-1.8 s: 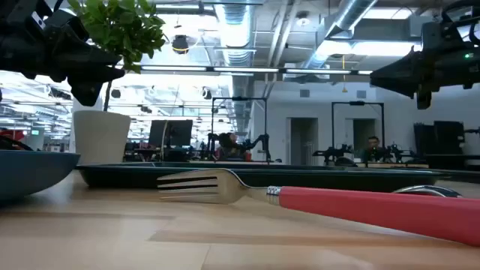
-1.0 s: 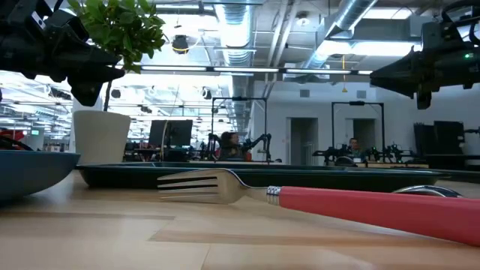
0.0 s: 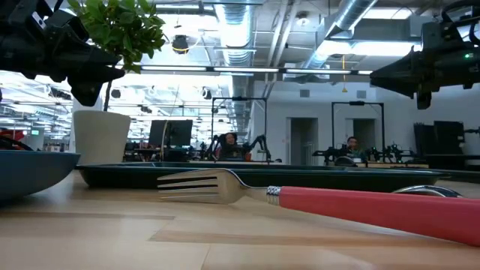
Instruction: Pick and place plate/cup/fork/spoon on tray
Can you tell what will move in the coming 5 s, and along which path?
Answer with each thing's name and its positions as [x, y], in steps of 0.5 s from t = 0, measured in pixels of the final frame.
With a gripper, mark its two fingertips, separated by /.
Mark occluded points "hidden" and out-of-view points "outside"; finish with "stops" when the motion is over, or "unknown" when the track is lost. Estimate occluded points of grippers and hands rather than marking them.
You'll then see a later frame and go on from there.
robot's left gripper: [123, 74]/[117, 64] [125, 73]/[122, 62] [123, 18]/outside [142, 46]/[139, 17] [139, 57]/[136, 28] [138, 60]/[135, 32] [138, 61]/[135, 32] [137, 66]/[135, 39] [137, 66]/[135, 39] [131, 83]/[132, 57] [130, 86]/[133, 61]
robot's right gripper: [369, 78]/[371, 84] [369, 76]/[371, 83] [386, 1]/[384, 15] [372, 9]/[374, 27] outside outside outside outside outside outside [359, 78]/[359, 79]

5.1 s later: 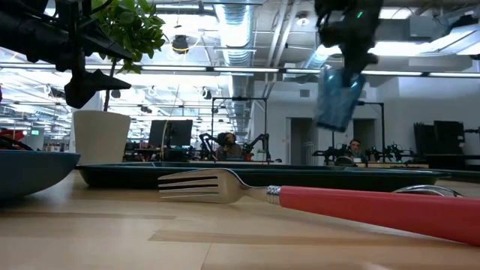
blue marbled cup: [338, 100] [327, 142] [324, 147] [323, 147] [322, 147] [320, 148] [320, 148] [329, 149] stops
blue plate: [26, 173] [26, 173] [26, 173] [26, 173] [26, 173] [26, 173] [29, 166] [45, 174] [97, 22] [132, 103] [148, 107]
dark green tray: [261, 177] [261, 177] [261, 177] [261, 177] [261, 177] [261, 177] [261, 177] [273, 176] stops
robot's left gripper: [130, 86]/[133, 61] [130, 87]/[132, 62] [128, 91]/[131, 67] [127, 92]/[131, 68] [90, 118]/[88, 91] [13, 163]/outside outside outside [67, 67]/[67, 67] [106, 114]/[106, 114] [113, 98]/[113, 98]
robot's right gripper: [344, 87]/[344, 87] [331, 124]/[332, 124] [329, 130]/[330, 130] [324, 127]/[329, 128] [311, 73]/[318, 78] [301, 50]/[305, 58] [300, 46]/[304, 54] [304, 32]/[309, 42] [328, 61]/[339, 71] [282, 63]/[303, 79] [265, 68]/[286, 87]

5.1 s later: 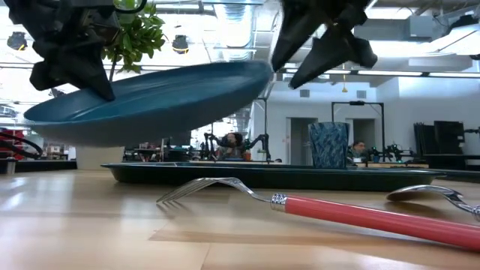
blue plate: [150, 103] [173, 90] [195, 92] [262, 89] [303, 109] [321, 132] [337, 154] [331, 162] stops
robot's left gripper: [112, 100]/[112, 100] [127, 93]/[127, 93] [134, 88]/[134, 88] [142, 91]/[148, 84] [137, 99]/[146, 91] [135, 100]/[145, 93] [135, 99]/[145, 92] [136, 99]/[145, 92] [128, 117]/[137, 110] [128, 129]/[134, 126] [128, 161]/[128, 161]
robot's right gripper: [274, 66]/[294, 84] [278, 45]/[297, 64] [283, 73]/[285, 74] [328, 81]/[328, 81] [364, 116]/[364, 117] [379, 143]/[380, 143] [389, 147]/[394, 150] [385, 145]/[399, 152] [385, 122]/[407, 138] [431, 115]/[456, 148] [447, 65]/[471, 121]

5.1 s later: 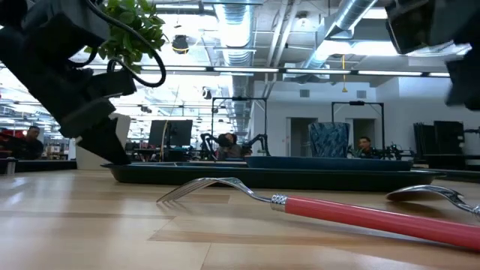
spoon with tan handle: [446, 196] [446, 196] [446, 196] [446, 196] [449, 144] [429, 60] hidden hidden hidden hidden hidden
robot's left gripper: [128, 167]/[128, 167] [122, 175]/[122, 175] [134, 146]/[136, 142] [137, 130]/[141, 119] [138, 130]/[142, 119] [167, 84]/[167, 60] outside outside outside outside outside
robot's right gripper: [435, 45]/[455, 105] [425, 71]/[444, 118] [452, 119]/outside [445, 195]/outside outside [369, 8]/[369, 8] outside outside outside outside outside

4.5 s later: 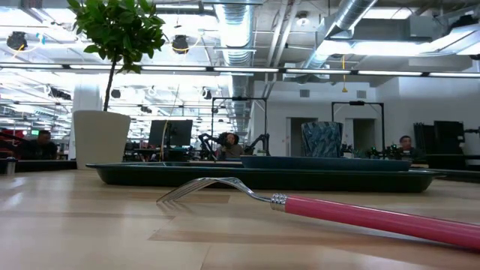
spoon with tan handle: hidden hidden hidden hidden hidden [197, 29] [186, 68] [182, 90] [187, 93] [192, 96] [187, 98]
robot's left gripper: outside outside outside outside [169, 6]/[169, 6] [161, 53]/[161, 53] [150, 77]/[150, 77] [147, 79]/[147, 79] [163, 69]/[163, 69] [164, 69]/[164, 69] [166, 68]/[166, 68]
robot's right gripper: outside outside outside outside outside outside/[244, 20] [274, 7]/[274, 48] [203, 21]/[208, 40] [166, 42]/[174, 58] [165, 57]/[174, 70] [170, 69]/[172, 71]

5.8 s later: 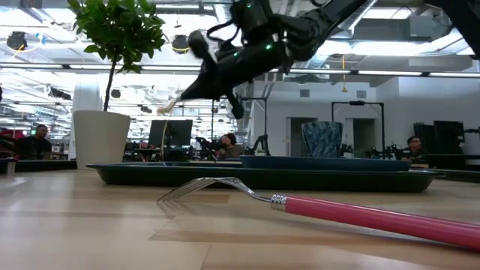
red-handled fork: [330, 211] [330, 211] [330, 211] [330, 211] [330, 211] [330, 211] [330, 211] [330, 211] [332, 210] [344, 207] [356, 204]
spoon with tan handle: [175, 101] [176, 122] [178, 144] [179, 165] stops
robot's left gripper: outside outside outside outside outside [158, 1]/outside stops
robot's right gripper: [182, 92]/[182, 92] [180, 130]/[180, 130] [181, 140]/[182, 141] [180, 142]/[188, 147] [210, 106]/[221, 112] [250, 86]/[260, 97] [241, 149]/[261, 161] [247, 178]/[264, 185] [242, 174]/[258, 182] [242, 209]/[259, 212] [257, 211]/[259, 212]

